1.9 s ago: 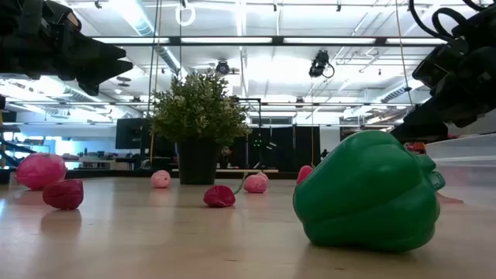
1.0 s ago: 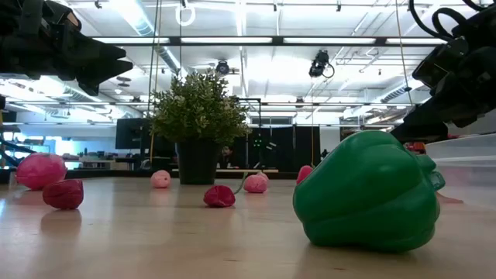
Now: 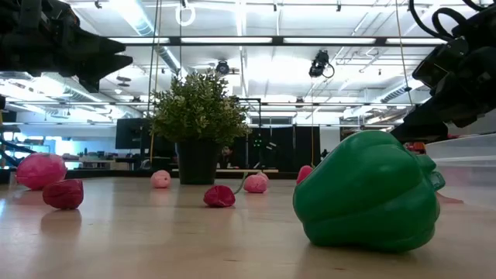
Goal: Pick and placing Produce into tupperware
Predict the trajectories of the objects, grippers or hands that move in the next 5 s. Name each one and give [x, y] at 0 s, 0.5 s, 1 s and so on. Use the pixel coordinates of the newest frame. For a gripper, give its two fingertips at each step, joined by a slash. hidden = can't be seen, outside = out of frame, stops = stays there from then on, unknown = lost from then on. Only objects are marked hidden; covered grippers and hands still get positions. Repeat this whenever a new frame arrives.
robot's left gripper: [131, 59]/[125, 48] [132, 53]/[126, 42] [132, 54]/[126, 41] [131, 72]/[127, 60] [132, 78]/[128, 64] [132, 80]/[129, 65] [133, 81]/[131, 66] stops
robot's right gripper: [405, 122]/[391, 136] [405, 122]/[391, 136] [405, 121]/[387, 129] [420, 105]/[395, 122] [398, 76]/[378, 89] [399, 78]/[378, 92] [378, 101]/[376, 121] [408, 108]/[415, 118] [432, 152]/[438, 152] [428, 169]/[434, 165] [434, 180]/[438, 175]

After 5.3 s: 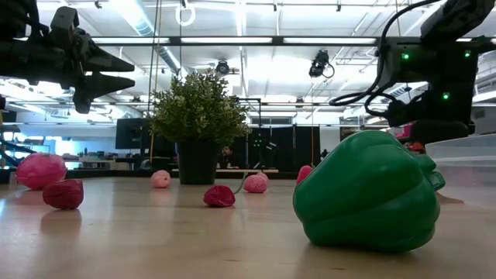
red toy fruit with green leaves: hidden hidden [456, 91] hidden [494, 180] stops
robot's left gripper: [133, 83]/[133, 70] [133, 84]/[133, 70] [133, 85]/[133, 71] [133, 85]/[133, 71] [133, 85]/[133, 71] [134, 80]/[133, 69] [134, 64]/[134, 52] stops
robot's right gripper: [440, 183]/[441, 181] [412, 160]/[412, 159] [441, 85]/[441, 85] [467, 164]/[463, 164] [420, 114]/[412, 117] outside [326, 16]/[322, 24] [317, 121]/[322, 118] [322, 165]/[326, 158] [322, 179]/[325, 172] [321, 167]/[321, 167]

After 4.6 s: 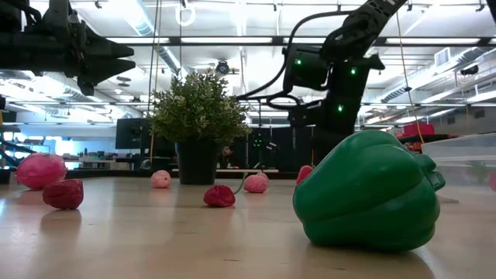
bright pink toy radish: [307, 176] [312, 168] [357, 107] hidden hidden [494, 180] stops
dark pink toy fruit: hidden hidden hidden hidden hidden hidden hidden hidden hidden [471, 81] [485, 152]
robot's left gripper: [134, 64]/[134, 52] [134, 64]/[134, 52] [135, 66]/[134, 54] [135, 67]/[134, 54] [135, 67]/[134, 54] [135, 68]/[134, 55] [134, 69]/[134, 57] [134, 70]/[134, 57] [134, 70]/[134, 57] [134, 72]/[134, 59] [134, 74]/[134, 61]
robot's right gripper: [323, 181]/[325, 175] [320, 160]/[320, 160] [370, 98]/[370, 98] outside [453, 115]/[452, 115] [353, 117]/[356, 120] [356, 168]/[364, 165] [367, 188]/[374, 184] [381, 162]/[381, 162] [456, 74]/[457, 76] outside

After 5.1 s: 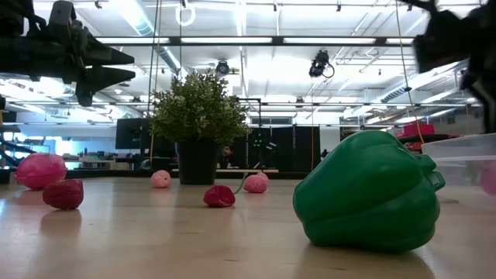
red toy fruit with green leaves: [487, 177] [452, 177] stops
bright pink toy radish: [494, 180] [484, 178] stops
small pale pink fruit: [261, 179] [261, 179] [261, 179] [261, 179] [266, 166] [317, 107] [432, 88] [480, 153] [482, 186] stops
robot's right gripper: [494, 161]/[490, 158] [382, 129]/[383, 128] [271, 123]/[279, 127] [253, 175]/[264, 176] [254, 182]/[261, 182] [301, 106]/[303, 109] [446, 65]/[444, 72] [470, 143]/[460, 142] [333, 103]/[332, 107] [264, 173]/[268, 171] [250, 195]/[252, 194]

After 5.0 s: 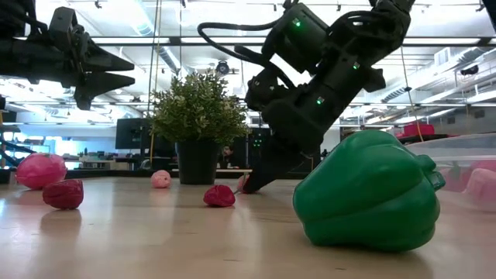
small pale pink fruit: [484, 187] [484, 187] [484, 187] [484, 187] [484, 187] [480, 186] [467, 184] stops
small bumpy pink fruit: [249, 184] [360, 106] [491, 85] hidden hidden hidden hidden hidden hidden hidden hidden
robot's left gripper: [134, 80]/[133, 68] [133, 83]/[133, 70] [134, 62]/[133, 47] [130, 21]/outside [117, 39]/[115, 23] [80, 103]/[87, 90] [63, 129]/[52, 125] [62, 107]/[52, 103] [62, 112]/[44, 108] [43, 131]/outside [42, 139]/[21, 133]
robot's right gripper: [250, 195]/[252, 194] [356, 113]/[356, 114] [494, 91]/[492, 95] [487, 149]/[481, 147] [423, 142]/[421, 136] [403, 144]/[402, 137] [400, 145]/[399, 138] [389, 115]/[389, 114] [371, 69]/[372, 79] stops

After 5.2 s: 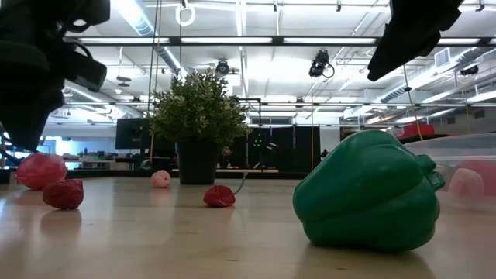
large pink toy dragon fruit: [41, 170] [66, 171] [105, 172] [109, 172] [113, 172] [118, 172] [140, 155] [240, 81] [386, 55] [473, 117] [481, 158]
robot's left gripper: [32, 148]/[23, 146] [58, 154]/[55, 153] [124, 143]/[126, 133] [105, 147]/[101, 141] [119, 146]/[90, 143] [130, 189]/[98, 196] [147, 178]/[126, 182] [262, 75]/[258, 62] [416, 45]/[441, 26] [489, 147]/outside [478, 111]/outside
robot's right gripper: [371, 70]/[371, 78] [379, 66]/[375, 75] [378, 66]/[375, 75] [379, 66]/[375, 75] [378, 66]/[374, 75] [377, 65]/[373, 74] [377, 65]/[373, 74] [373, 23]/[373, 38] outside/[367, 12] outside/[367, 10] outside/[368, 7]

